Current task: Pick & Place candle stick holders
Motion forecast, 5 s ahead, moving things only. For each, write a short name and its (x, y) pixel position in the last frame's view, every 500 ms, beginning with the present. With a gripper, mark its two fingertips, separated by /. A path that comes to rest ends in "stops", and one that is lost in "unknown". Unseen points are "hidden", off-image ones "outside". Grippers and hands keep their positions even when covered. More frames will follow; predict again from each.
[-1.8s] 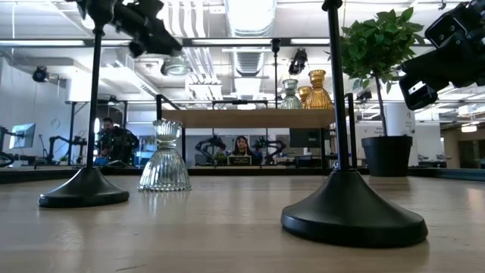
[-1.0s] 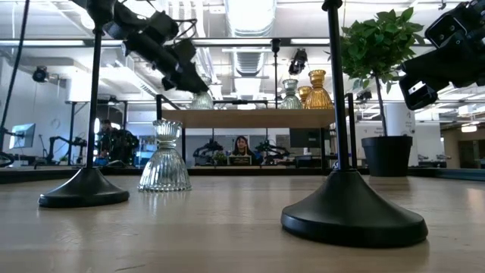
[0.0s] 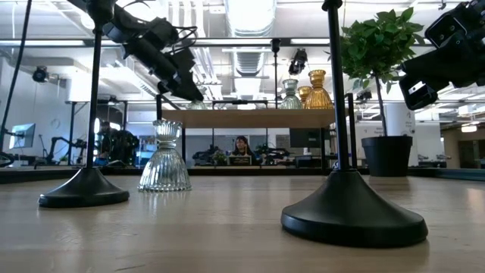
robot's left gripper: (196, 99)/(199, 97) (196, 101)/(198, 99) (194, 103)/(198, 101) (189, 102)/(196, 99) (181, 92)/(187, 88) (150, 68)/(155, 62) (76, 54)/(64, 34) (15, 69)/outside outside outside outside

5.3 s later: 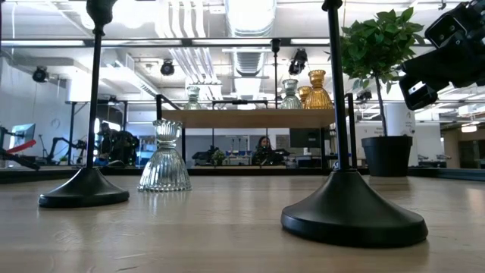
amber ribbed glass candle holder: hidden hidden hidden hidden hidden (107, 47) (183, 40) (216, 72) (219, 94) stops
robot's left gripper: outside outside outside outside outside (127, 30)/(122, 30) (192, 23)/(195, 19) (225, 57)/(231, 54) (226, 84)/(232, 83) (224, 91)/(230, 89) (223, 92)/(231, 90)

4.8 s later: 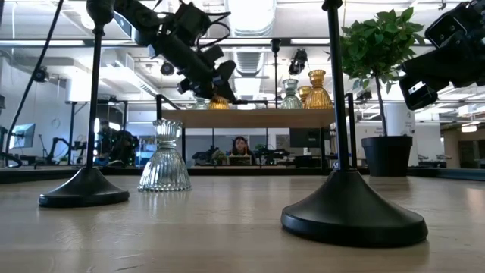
clear ribbed glass candle holder: (165, 156) (165, 156) (165, 156) (165, 156) (165, 156) (165, 156) (165, 156) (165, 156) (168, 156) (172, 156) (178, 147)
robot's left gripper: (223, 94)/(232, 91) (218, 75)/(227, 72) (194, 21)/(198, 13) (116, 40)/(104, 27) (96, 93)/(79, 79) (133, 92)/(120, 74) (150, 138)/(140, 129) (167, 137)/(154, 128) (187, 139)/(175, 131) (196, 136)/(181, 124) (202, 128)/(185, 115)

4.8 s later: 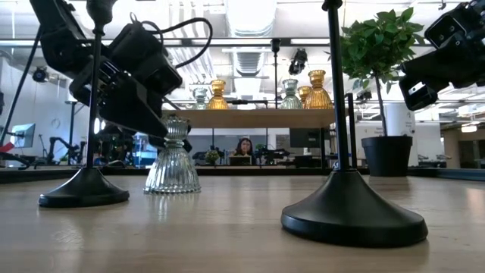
clear ribbed glass candle holder: (174, 156) (184, 133) (197, 105) (210, 73) (199, 89) (191, 92) stops
robot's left gripper: (201, 135)/(180, 120) (202, 125)/(192, 117) (227, 62)/(220, 51) (215, 47)/(218, 42) (202, 72)/(207, 69) (188, 77)/(194, 74) (189, 82)/(195, 78) (189, 83)/(196, 79) (189, 84)/(197, 79) (193, 78)/(201, 72) (191, 80)/(199, 74)

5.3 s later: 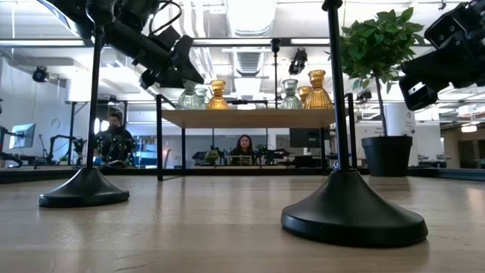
tall black metal candlestick: (89, 103) (89, 103) (89, 103) (89, 103) (89, 103) (89, 103) (89, 103) (89, 103) (89, 103) (113, 87) (167, 47)
robot's left gripper: (192, 80)/(199, 74) (189, 78)/(201, 69) (188, 38)/(198, 25) outside (98, 22)/outside (65, 45)/(0, 2) (104, 52)/(41, 17) (128, 40)/(68, 9) (128, 31)/(101, 18) (126, 36)/(124, 35) outside

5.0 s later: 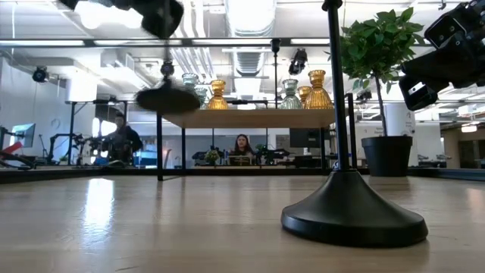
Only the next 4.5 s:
tall black metal candlestick: (167, 47) (230, 5) (237, 19) (238, 42) (239, 66) (237, 75) (235, 77) (234, 78) stops
robot's left gripper: outside outside outside (236, 28)/(236, 28) (236, 52)/(236, 52) (235, 59)/(235, 59) (233, 66)/(233, 66) (231, 68)/(231, 68) stops

